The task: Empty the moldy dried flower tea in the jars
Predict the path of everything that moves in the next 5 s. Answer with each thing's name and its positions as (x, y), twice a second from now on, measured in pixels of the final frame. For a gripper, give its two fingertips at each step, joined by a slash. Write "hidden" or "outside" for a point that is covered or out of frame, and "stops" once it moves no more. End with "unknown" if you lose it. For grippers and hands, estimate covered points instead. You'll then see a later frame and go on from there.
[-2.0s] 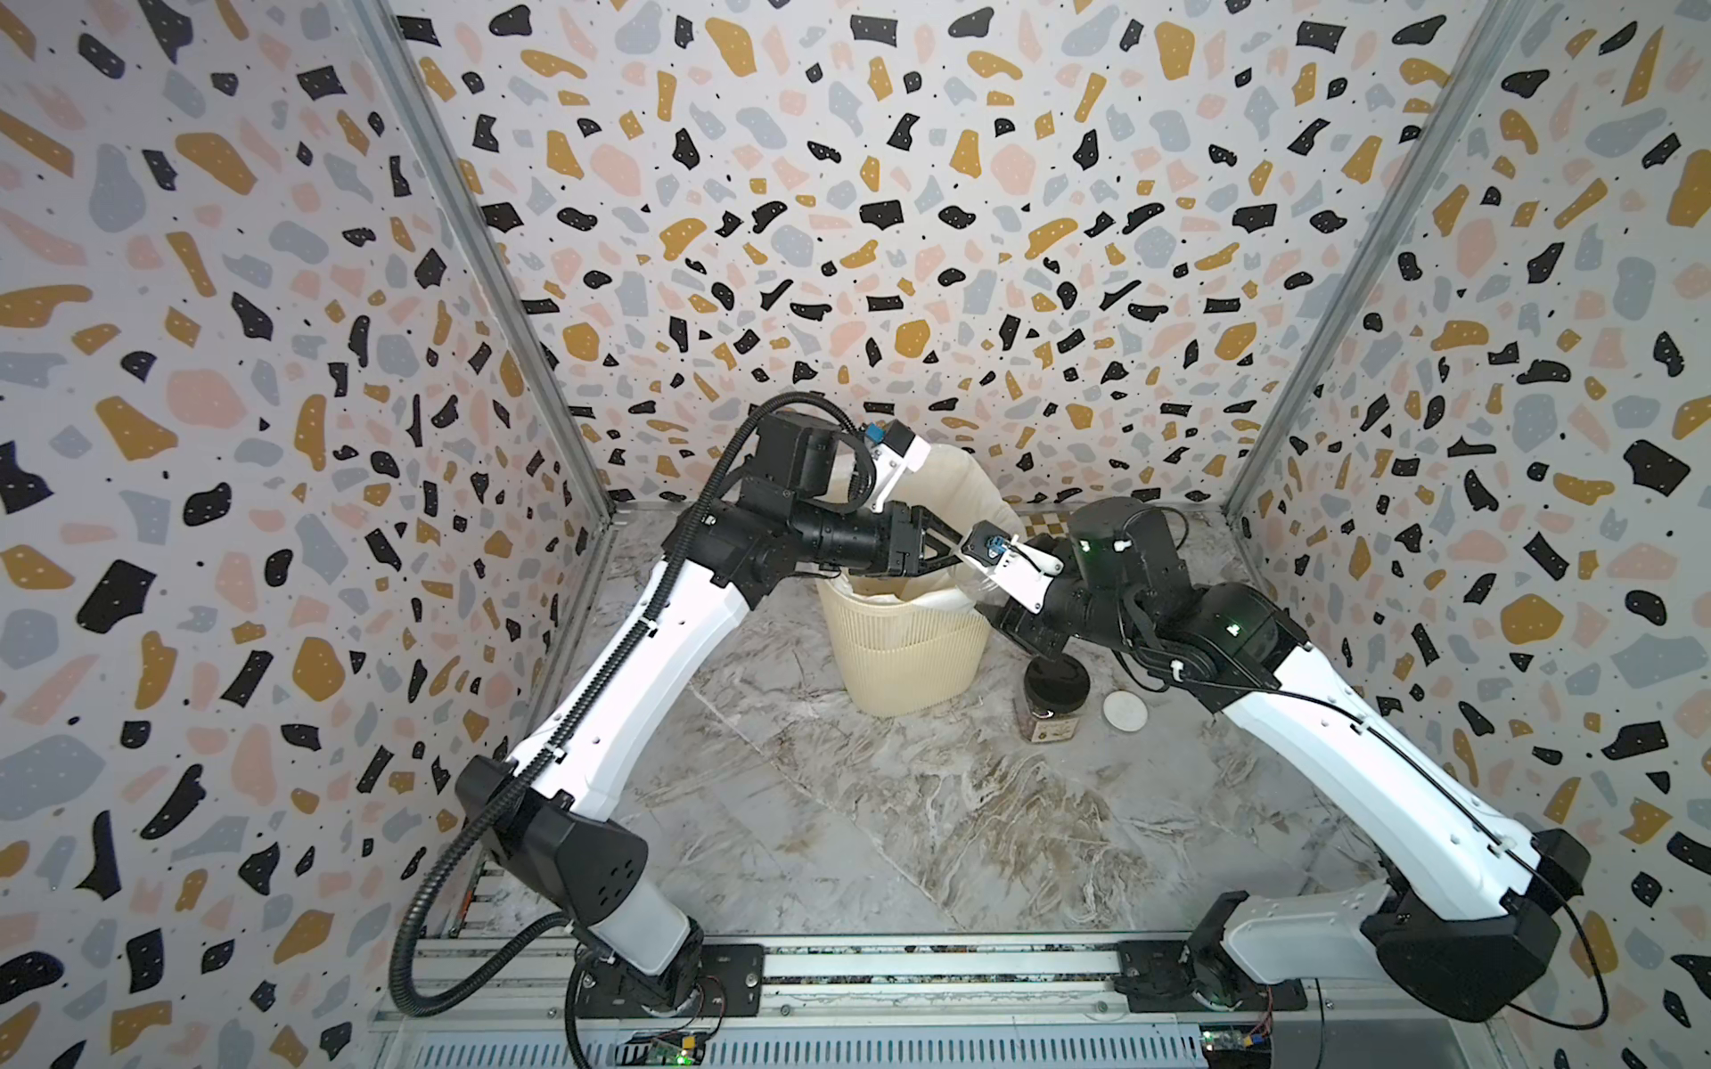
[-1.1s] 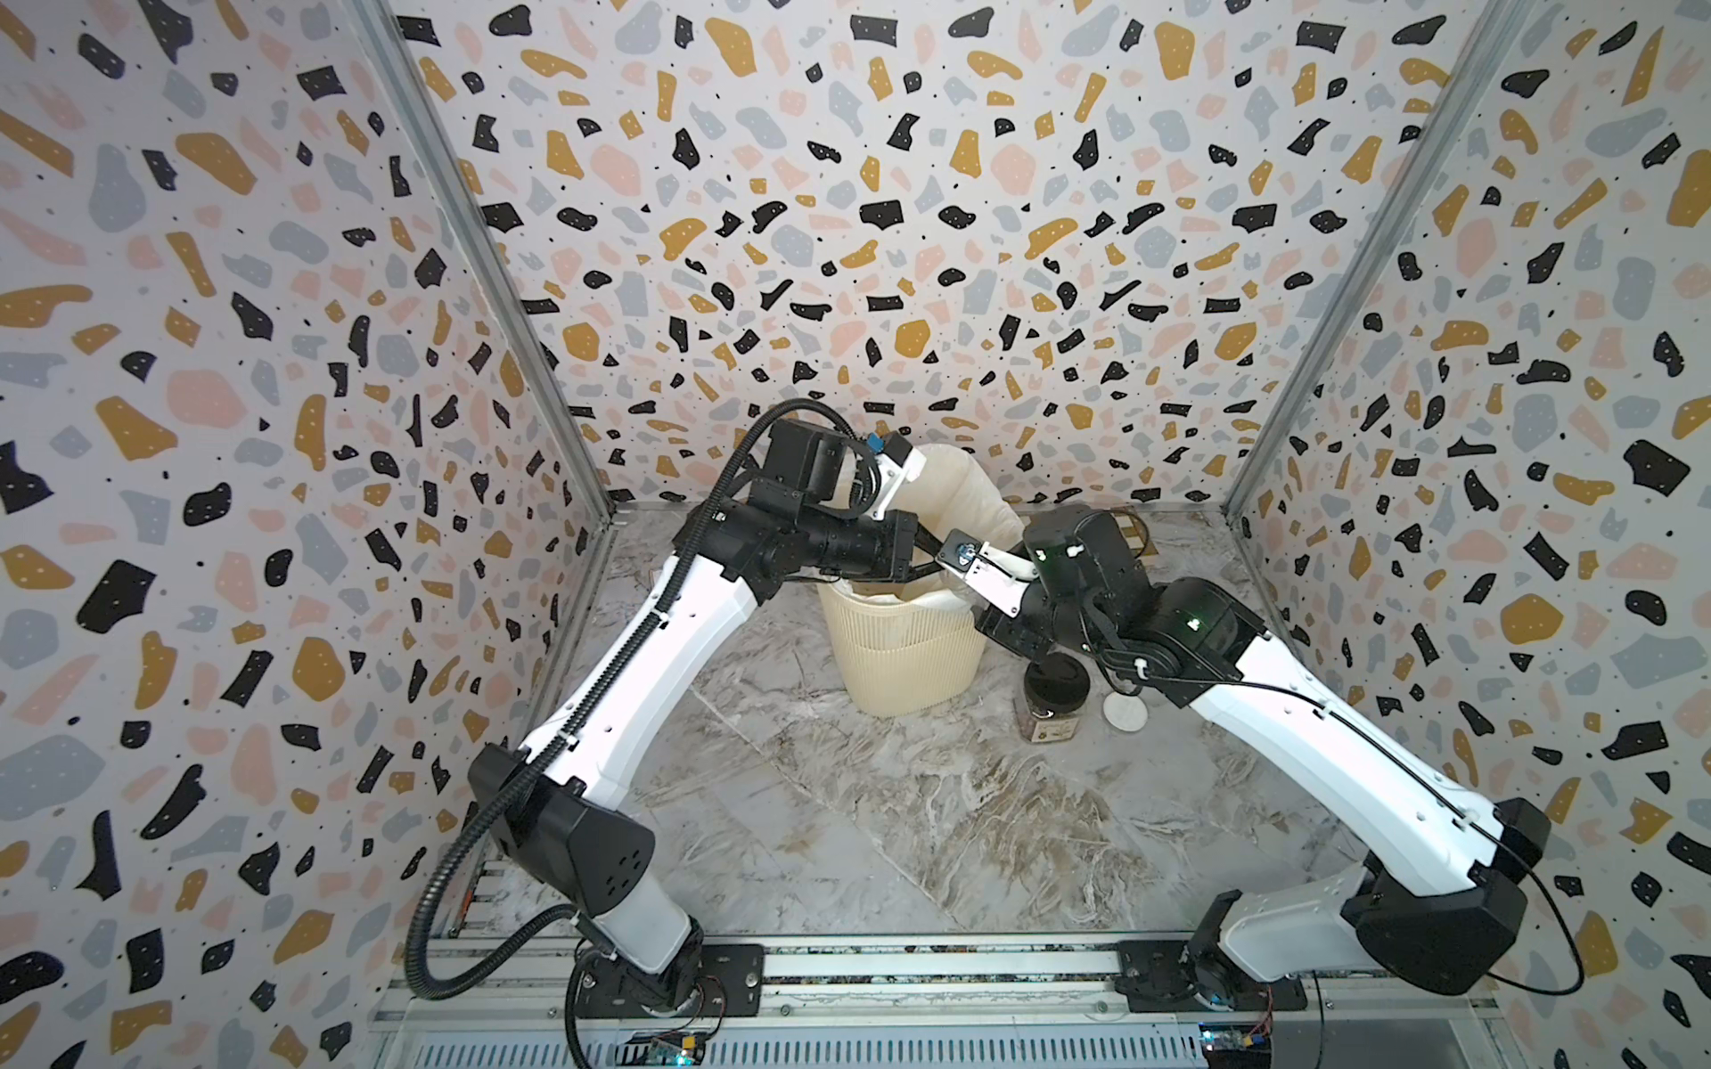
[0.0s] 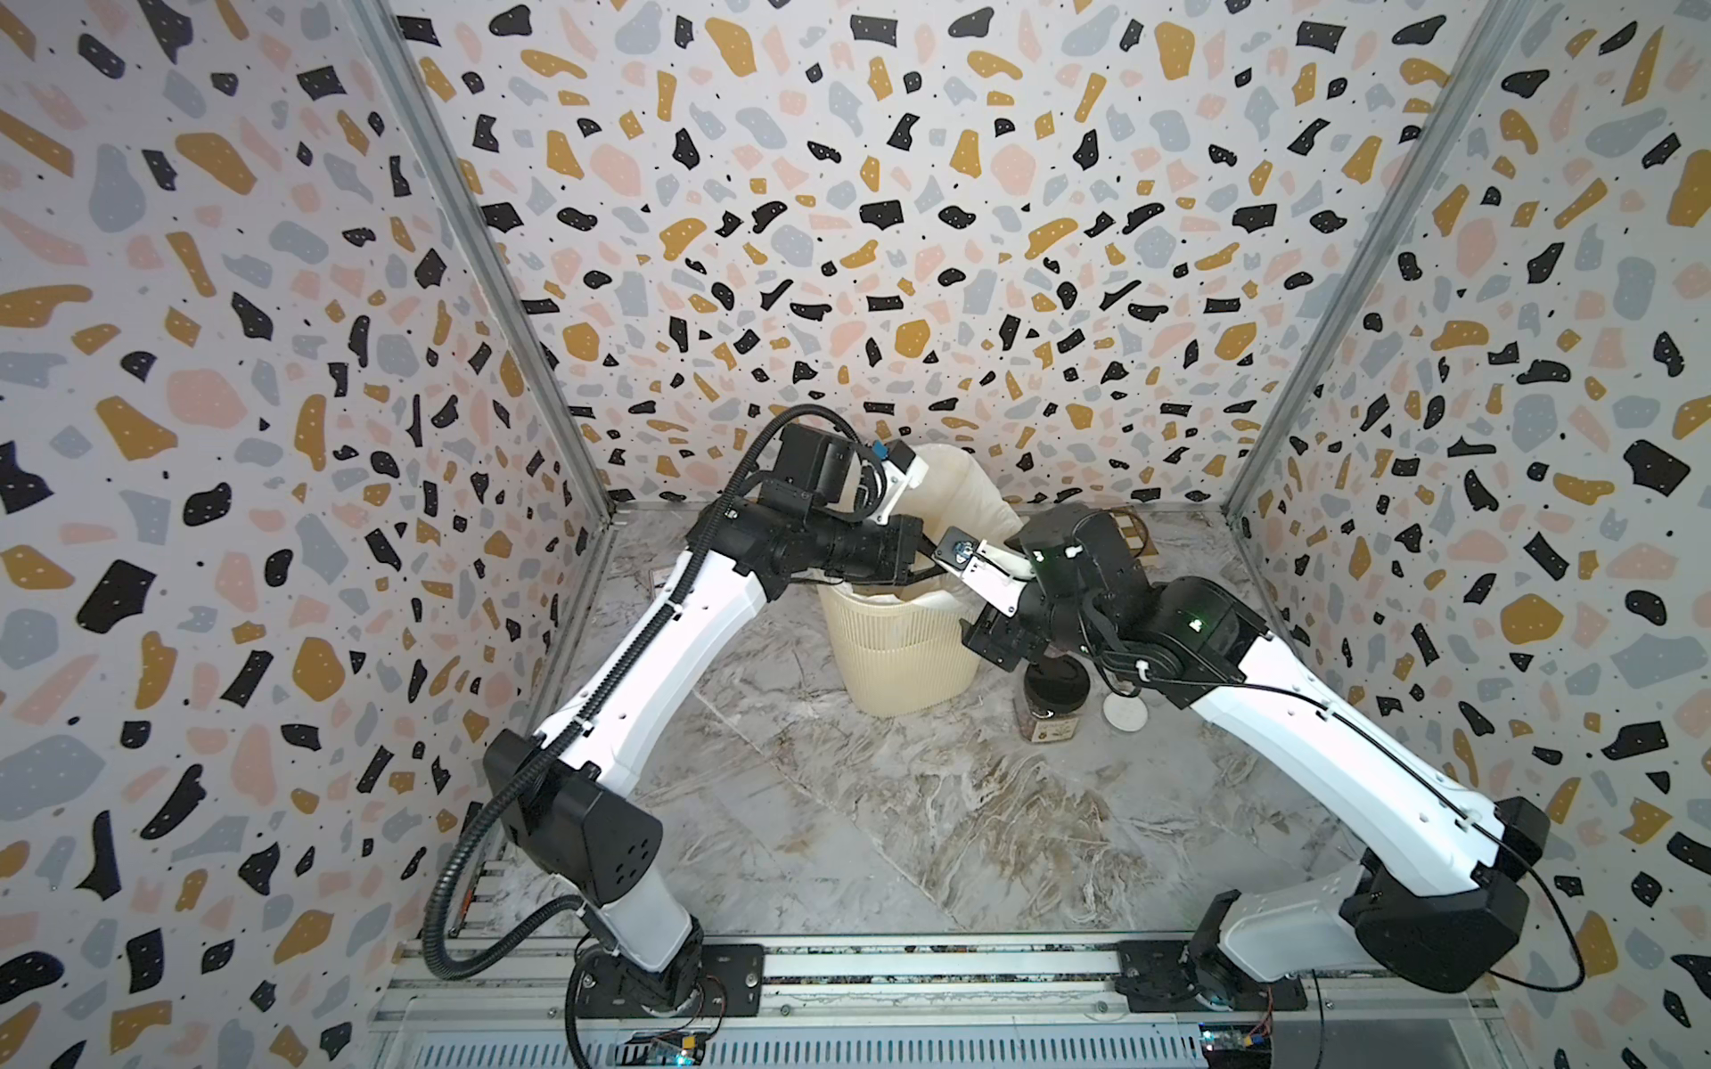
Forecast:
clear jar with floral label: (981, 583) (1019, 545) (1004, 462) (1009, 421) (1006, 417) (1000, 432) (1005, 433) (1010, 440) (997, 458) (952, 462) (938, 476)
left gripper: (952, 553)/(944, 572) (946, 518)/(941, 532) (938, 455)/(935, 468) (939, 425)/(937, 437) (936, 426)/(936, 439) (936, 443)/(936, 456) (943, 449)/(943, 462) (933, 444)/(924, 471) (864, 443)/(843, 485) (801, 486)/(781, 525) (797, 510)/(770, 545)
right gripper: (962, 636)/(995, 585) (1142, 564)/(1104, 494) (1128, 541)/(1088, 477) (1082, 527)/(1057, 456) (1038, 507)/(1036, 432) (1027, 478)/(1040, 403) (1029, 463)/(1037, 403) (1029, 459)/(1029, 409) (1015, 466)/(1004, 422) (967, 471)/(943, 425) (952, 486)/(925, 441)

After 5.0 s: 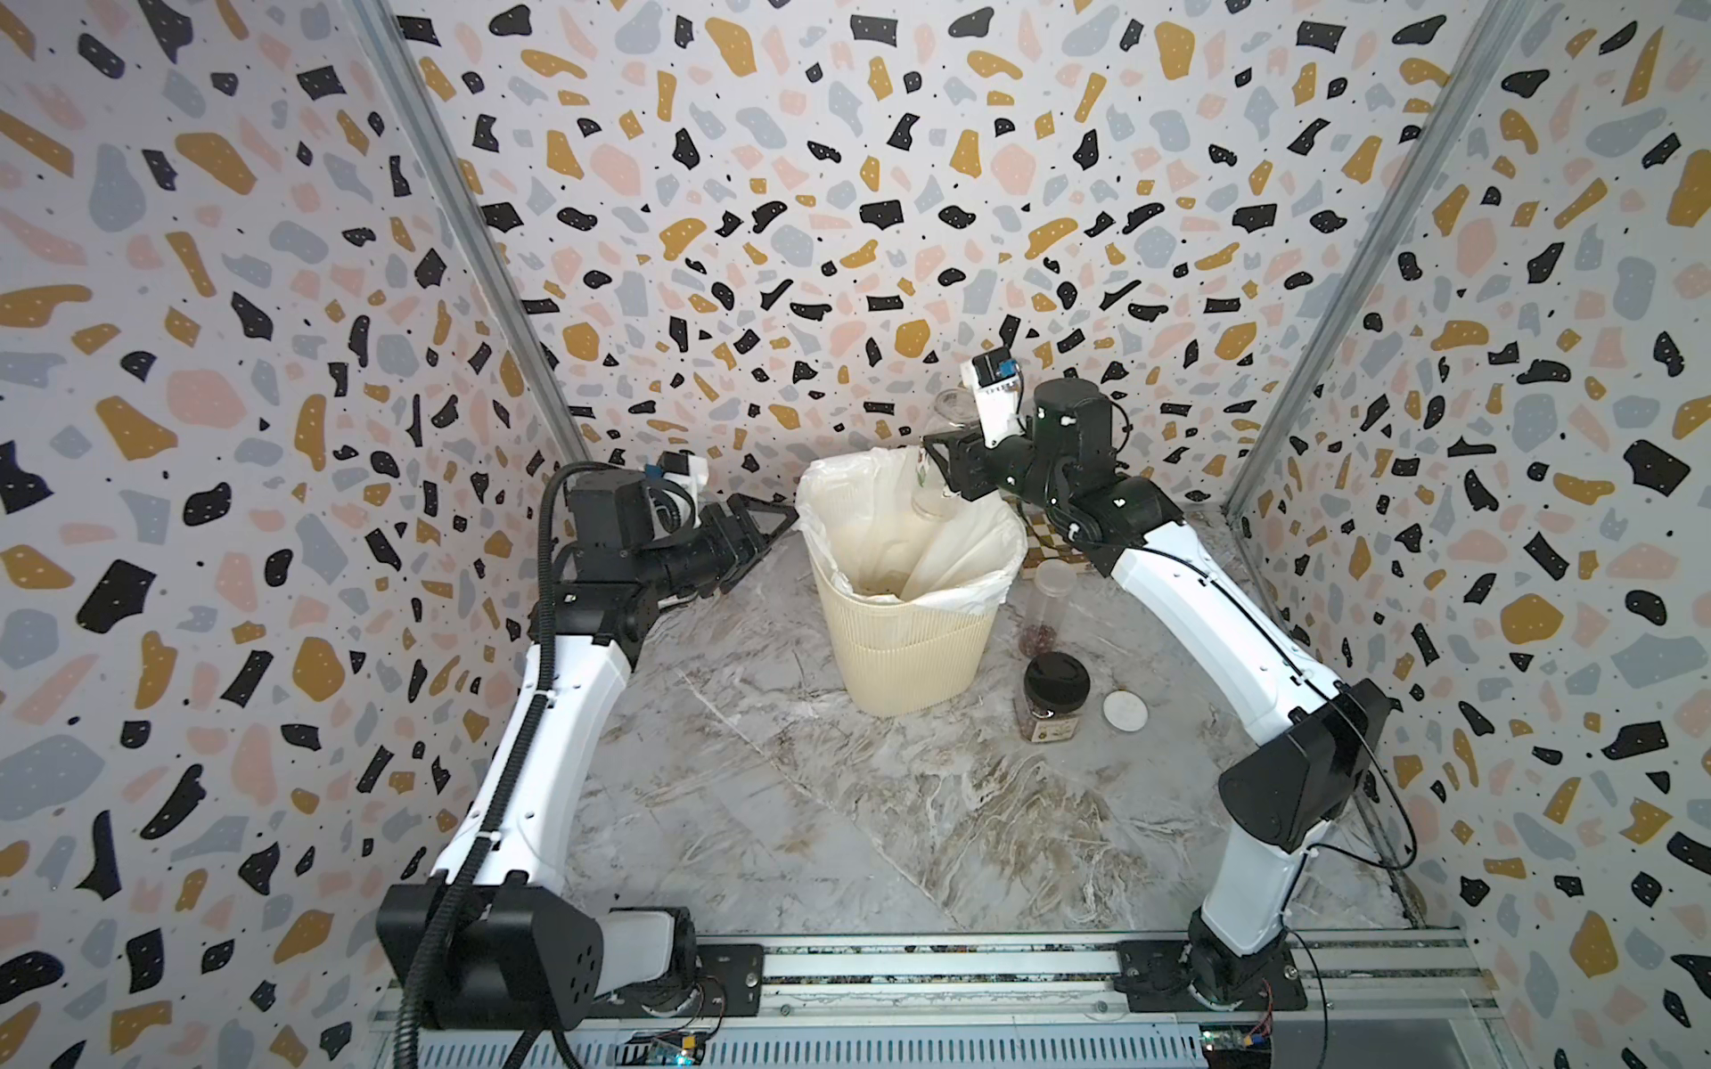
clear jar with floral label: (938, 476) (920, 486) (899, 522) (957, 462) (971, 454) (973, 453) (973, 446) (973, 440) (965, 425) (797, 406) (732, 540)
left gripper: (797, 510)/(770, 545) (799, 516)/(773, 548) (808, 512)/(780, 546) (849, 491)/(818, 528) (913, 477)/(895, 505) (919, 464)/(910, 489) (928, 462)/(925, 477) (929, 451)/(929, 462) (917, 441)/(917, 454) (757, 417)/(757, 430) (716, 526)/(713, 543)
right gripper: (952, 486)/(925, 441) (930, 497)/(901, 452) (907, 532)/(881, 491) (991, 469)/(964, 416) (1011, 459)/(986, 414) (1014, 456)/(994, 410) (1016, 455)/(1000, 406) (1019, 465)/(1009, 401) (1067, 465)/(1064, 404) (1158, 468)/(1136, 406) (1130, 495)/(1105, 444)

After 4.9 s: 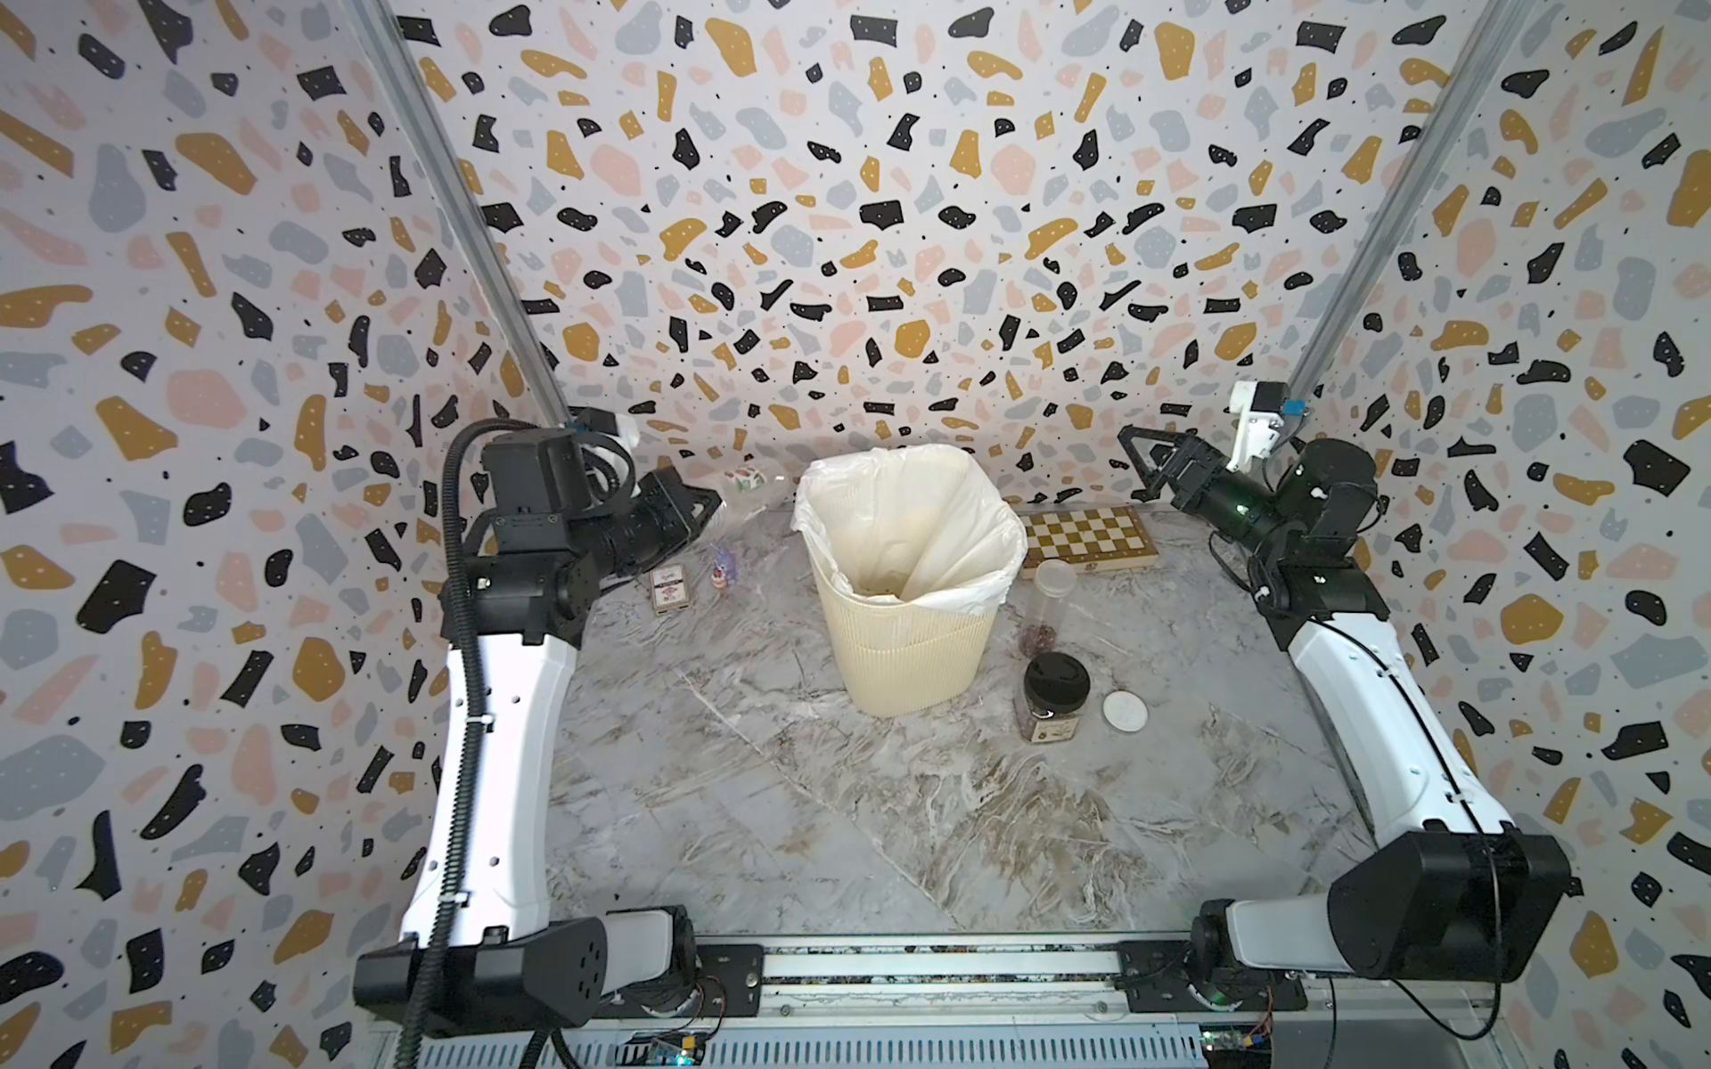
clear jar with floral label: (741, 500) (708, 650) (686, 680) (667, 672) (639, 631) (622, 645) stops
left gripper: (719, 492)/(717, 508) (707, 622)/(701, 641) (703, 663)/(680, 669) (686, 650)/(662, 656) (652, 607)/(631, 612) (635, 617)/(614, 623) (631, 622)/(607, 625) (638, 615)/(604, 623) (617, 550)/(587, 573) (715, 585)/(695, 612) (775, 628)/(754, 656)
right gripper: (1147, 484)/(1123, 430) (1084, 526)/(1058, 480) (1078, 584)/(1053, 541) (1080, 590)/(1056, 545) (1080, 591)/(1056, 545) (1076, 595)/(1050, 549) (1075, 596)/(1048, 551) (1075, 596)/(1048, 551) (1075, 596)/(1051, 551) (1077, 626)/(1058, 588) (1055, 671)/(1041, 632)

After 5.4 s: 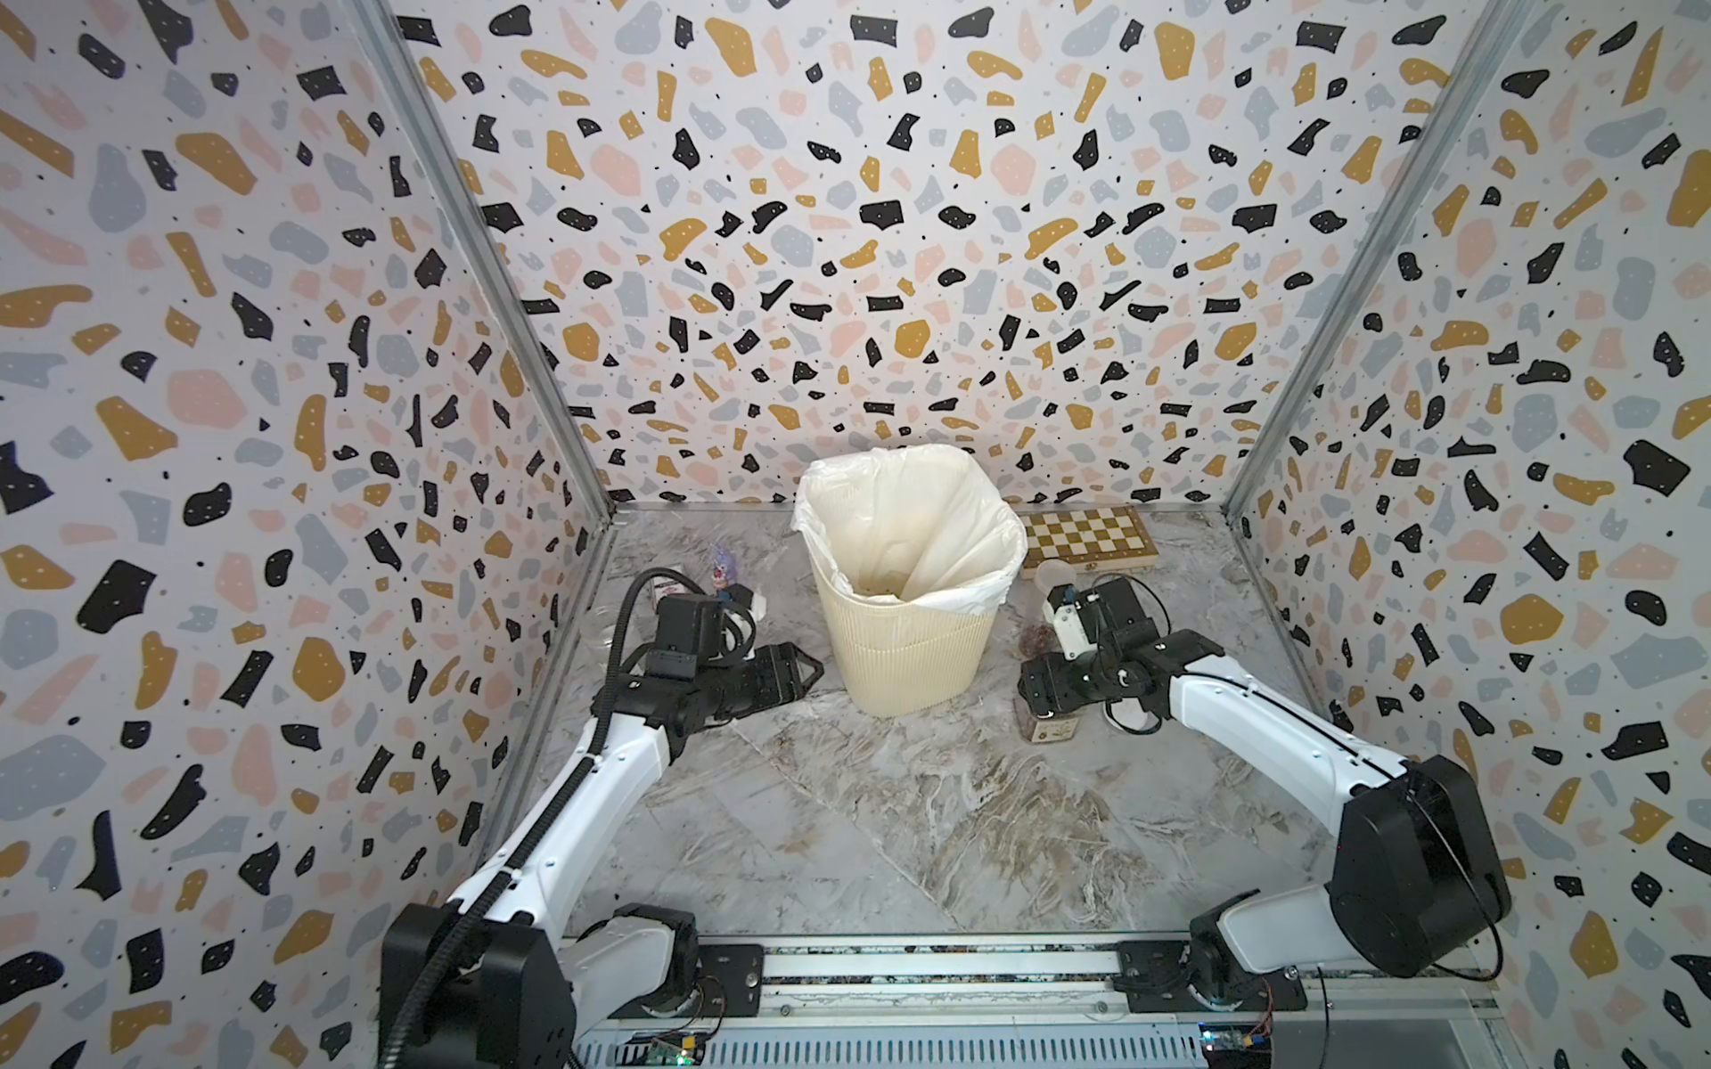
flower tea jar with black lid: (1051, 698) (1037, 704) (1024, 710) (989, 730) (973, 729) (964, 724) (960, 719) (962, 721) (962, 724) (962, 750) (954, 743)
left gripper: (824, 665)/(802, 695) (845, 686)/(817, 719) (867, 707)/(831, 743) (914, 754)/(860, 795) (959, 775)/(898, 769) (976, 771)/(918, 749) (981, 764)/(925, 740) (986, 767)/(927, 740) (984, 769)/(928, 742) (975, 802)/(923, 754) (966, 794)/(914, 747)
right gripper: (1035, 711)/(1024, 671) (1035, 716)/(1020, 672) (1035, 721)/(1017, 673) (1015, 730)/(1001, 682) (1004, 726)/(991, 680) (996, 721)/(983, 676) (992, 716)/(979, 671) (976, 714)/(987, 675) (973, 714)/(989, 678) (979, 758)/(989, 698) (973, 751)/(981, 691)

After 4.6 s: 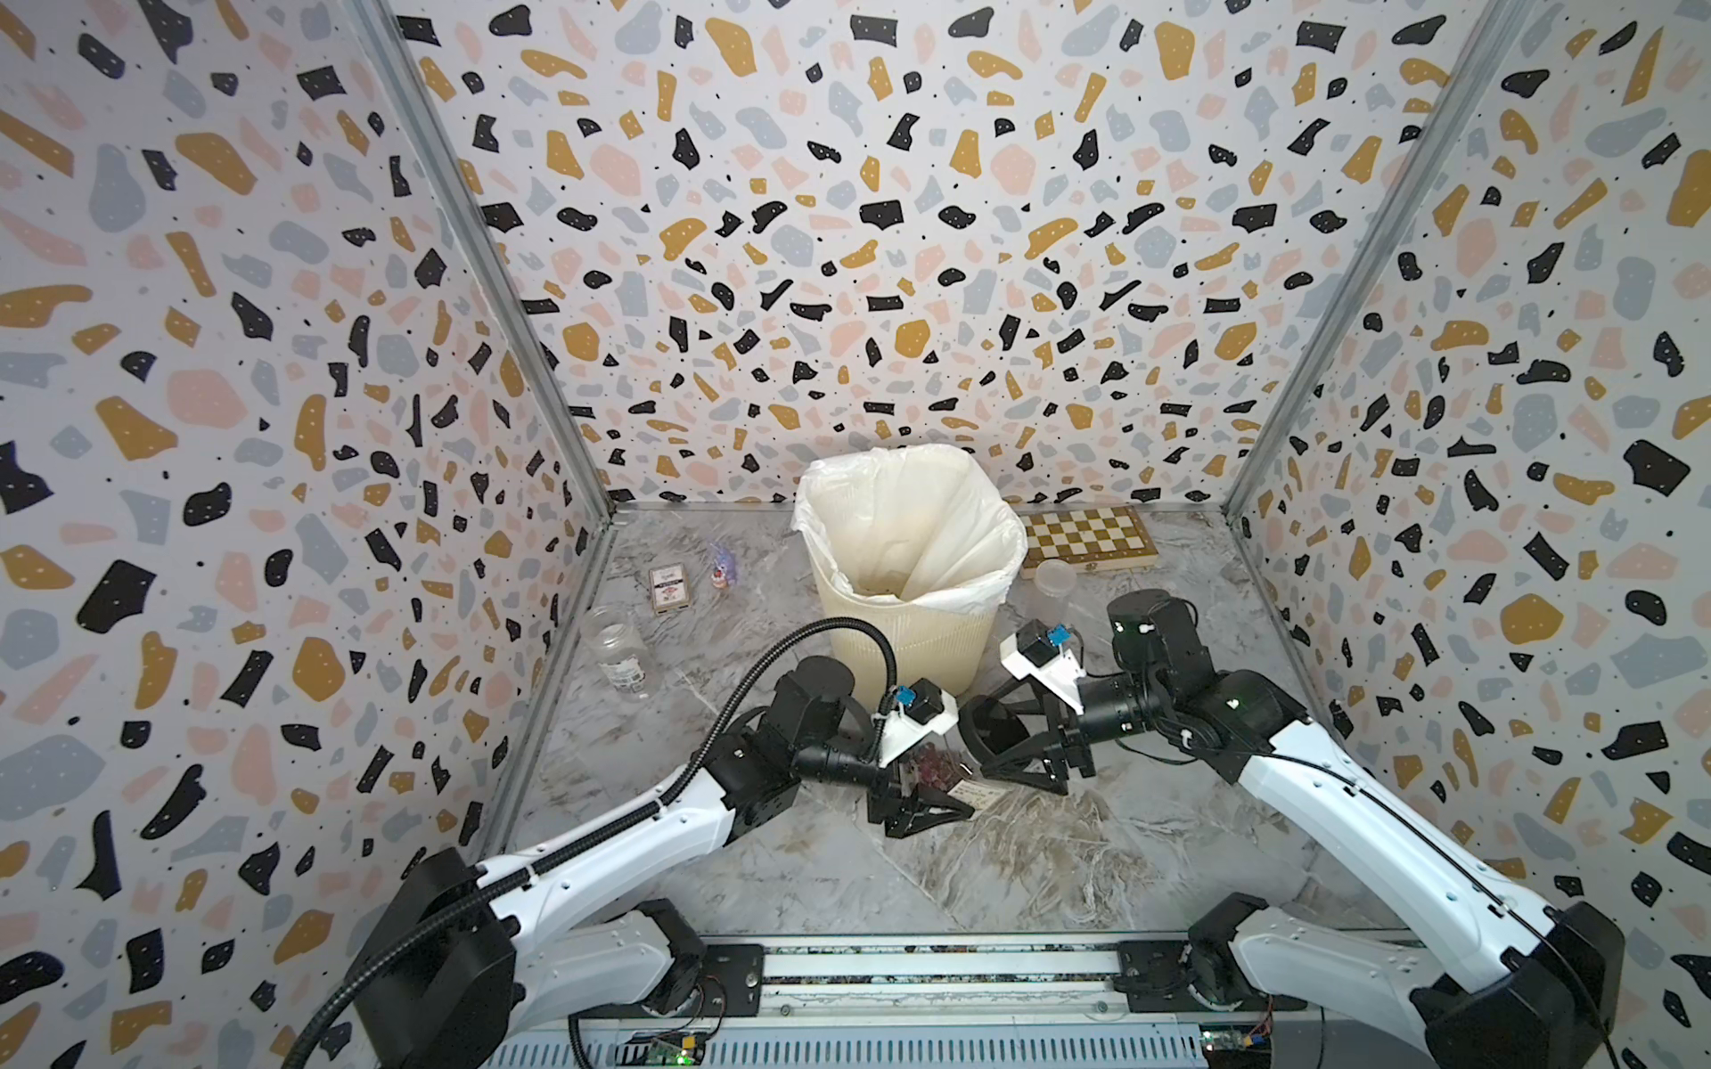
flower tea jar with black lid: (962, 756) (951, 740) (940, 723) (937, 726) (946, 763) (947, 768) (942, 740) (935, 728) (935, 731) (945, 761) (945, 766)
left gripper: (973, 810)/(922, 756) (964, 790)/(912, 744) (955, 770)/(902, 732) (952, 773)/(900, 735) (954, 815)/(907, 761) (954, 820)/(907, 763) (948, 786)/(900, 743) (942, 773)/(894, 735) (943, 779)/(895, 739) (946, 810)/(901, 756) (944, 818)/(900, 761)
right gripper: (981, 770)/(989, 703) (971, 746)/(979, 688) (961, 723)/(969, 674) (959, 724)/(966, 676) (982, 776)/(969, 702) (986, 785)/(969, 704) (965, 745)/(970, 690) (951, 722)/(964, 680) (951, 725)/(962, 683) (978, 777)/(961, 700) (989, 789)/(962, 697)

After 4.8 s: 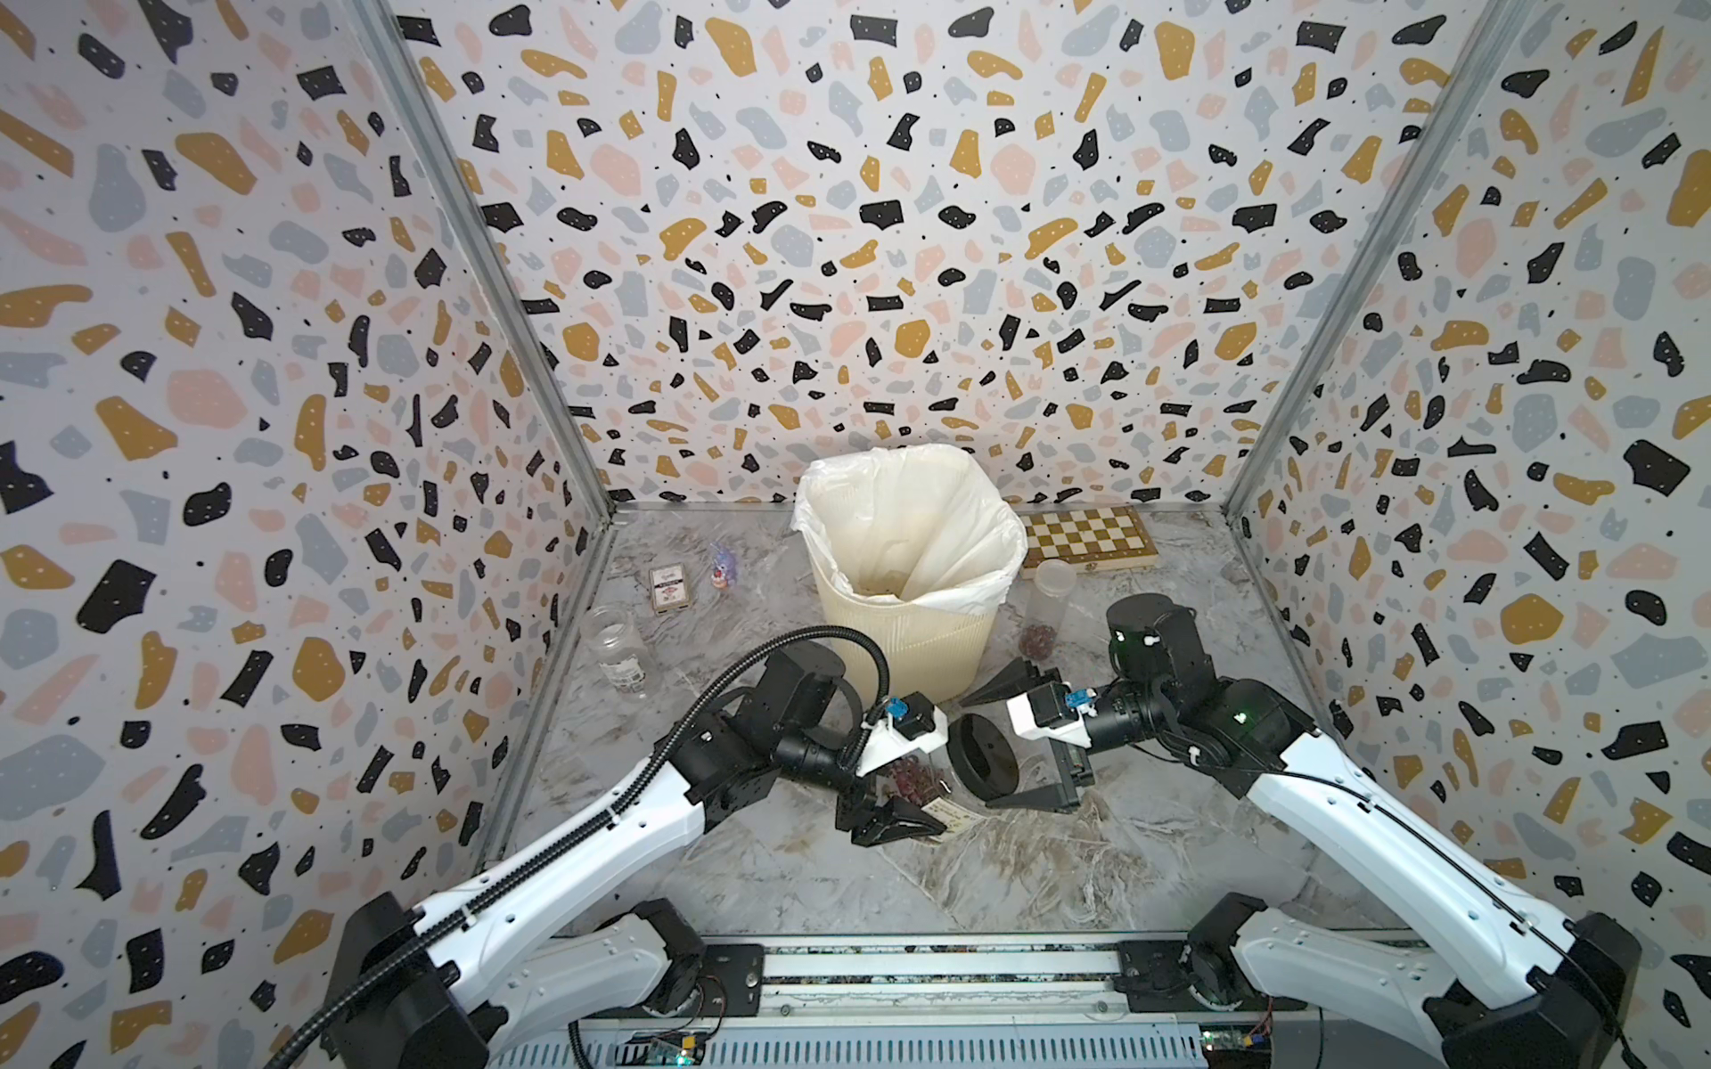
flower tea jar with black lid: (949, 775) (940, 752) (930, 730) (928, 727) (929, 737) (934, 756) (935, 759) (932, 747) (929, 739) stops
left gripper: (946, 828)/(904, 767) (940, 802)/(896, 751) (933, 775)/(888, 735) (931, 773)/(885, 733) (935, 783)/(889, 739) (936, 806)/(893, 752) (933, 812)/(892, 755) (931, 797)/(889, 747) (930, 787)/(887, 742) stops
right gripper: (995, 804)/(960, 703) (981, 767)/(965, 688) (968, 730)/(970, 673) (949, 723)/(961, 681) (951, 742)/(955, 689) (967, 778)/(957, 699) (976, 788)/(958, 690) (976, 756)/(962, 668) (970, 735)/(964, 661) (955, 730)/(960, 675) (947, 732)/(954, 686)

